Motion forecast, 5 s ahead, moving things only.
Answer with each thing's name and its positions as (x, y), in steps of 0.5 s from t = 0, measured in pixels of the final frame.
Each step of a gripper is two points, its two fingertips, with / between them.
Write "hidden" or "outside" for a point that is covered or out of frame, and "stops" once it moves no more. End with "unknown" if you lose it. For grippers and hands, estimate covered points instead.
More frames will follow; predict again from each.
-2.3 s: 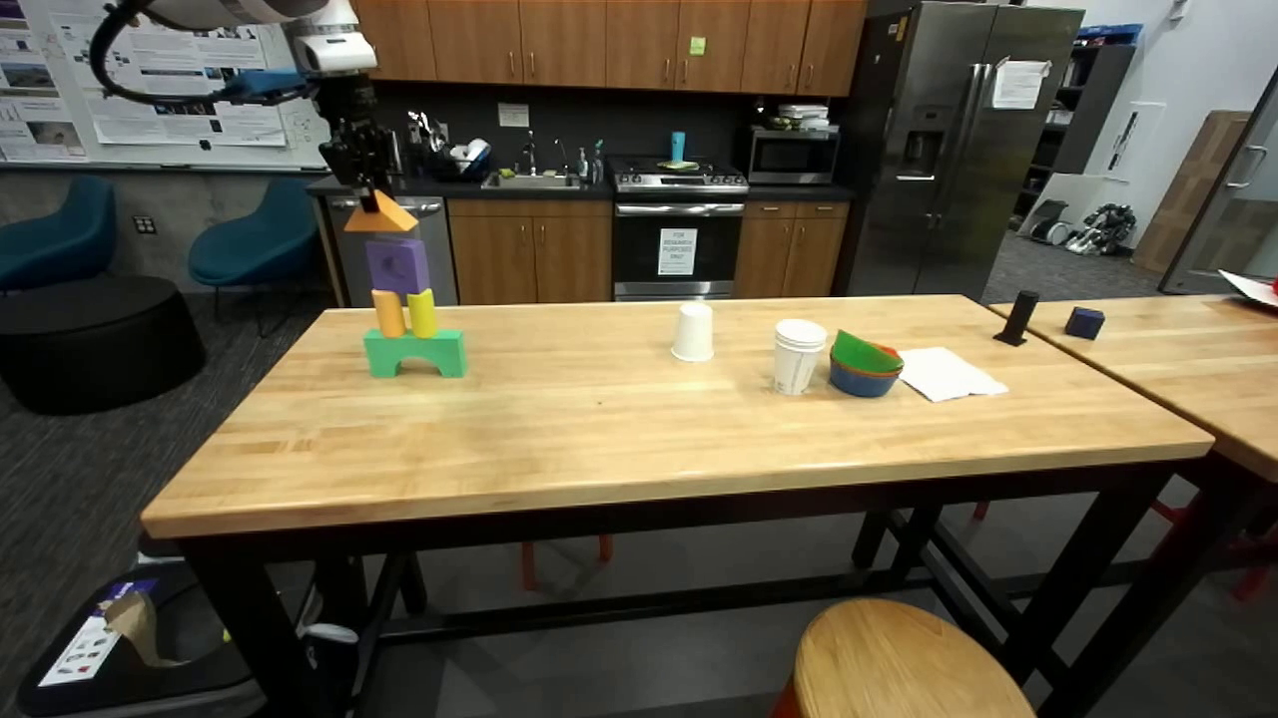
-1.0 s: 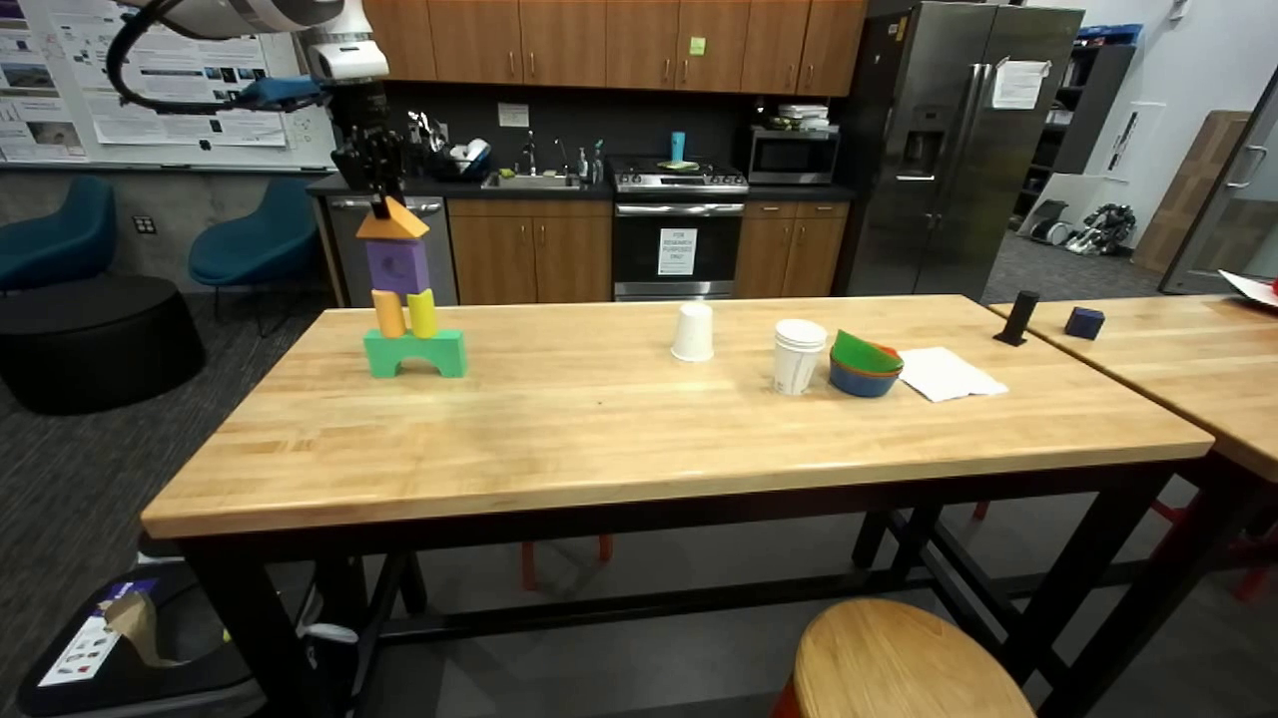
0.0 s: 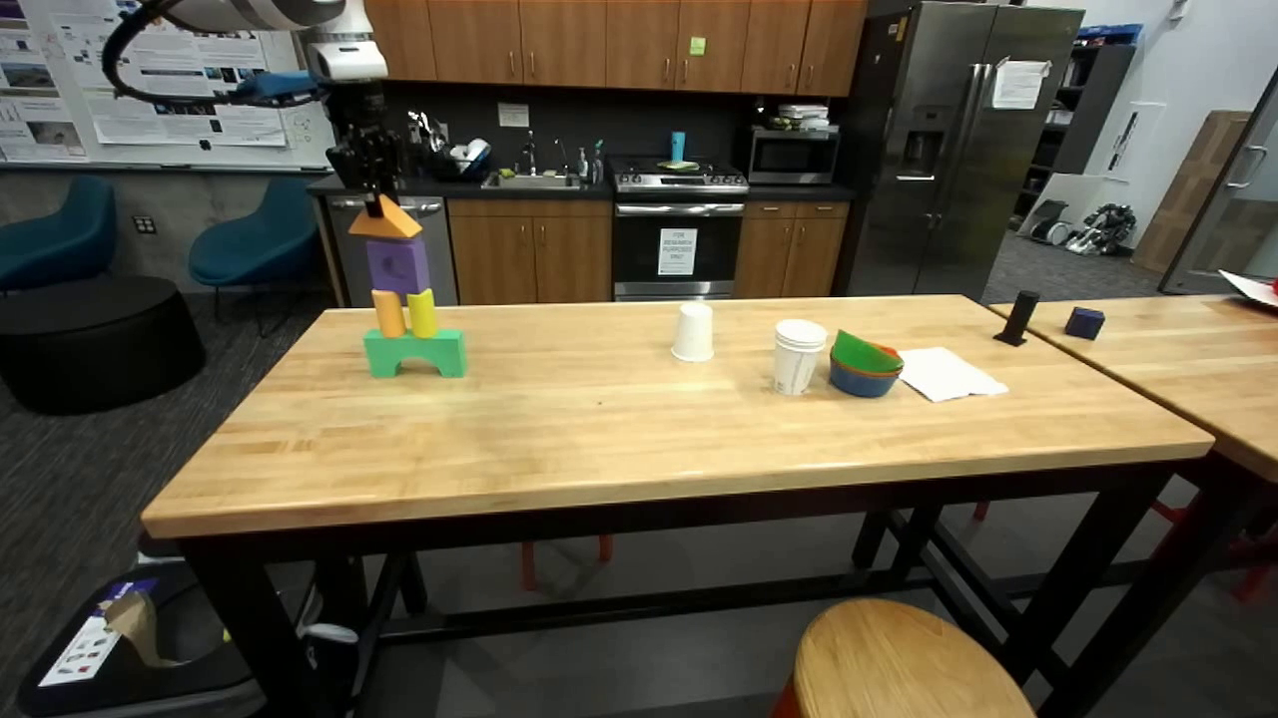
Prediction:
black robot gripper: (375, 215)/(385, 207) (379, 218)/(390, 209) (377, 219)/(395, 207) (371, 217)/(401, 201) (371, 217)/(401, 201) (364, 197)/(396, 185) (347, 140)/(383, 126) (344, 166)/(385, 152) (343, 184)/(387, 168) (334, 211)/(382, 194) (333, 227)/(383, 207)

